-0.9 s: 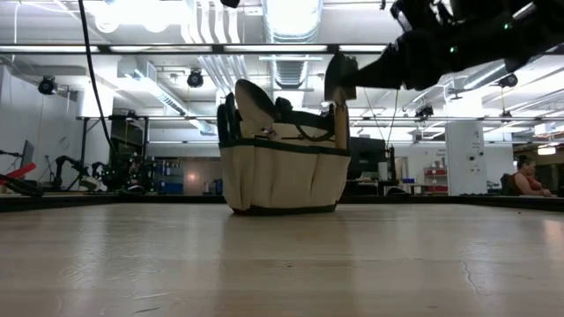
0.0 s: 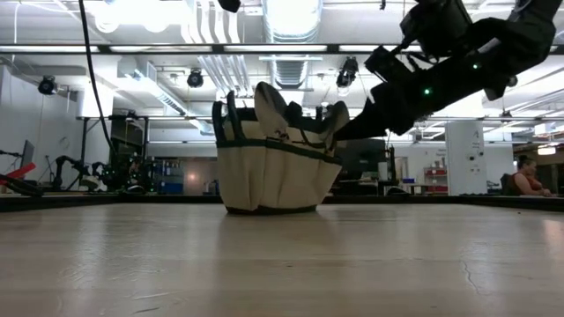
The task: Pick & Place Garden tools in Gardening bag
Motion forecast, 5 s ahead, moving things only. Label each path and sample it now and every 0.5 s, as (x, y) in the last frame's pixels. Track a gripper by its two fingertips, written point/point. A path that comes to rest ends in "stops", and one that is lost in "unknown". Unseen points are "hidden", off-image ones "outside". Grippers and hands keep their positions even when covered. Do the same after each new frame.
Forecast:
robot's left gripper: outside outside outside (288, 35)/(289, 35) (203, 56)/(203, 56) (171, 57)/(171, 56) (162, 62)/(162, 62) (162, 71)/(162, 71) stops
robot's right gripper: (335, 139)/(335, 139) (326, 127)/(328, 127) (347, 88)/(349, 93) (402, 54)/(402, 54) (427, 78)/(427, 78) (434, 68)/(434, 69) (441, 80)/(441, 80) (452, 67)/(452, 67) stops

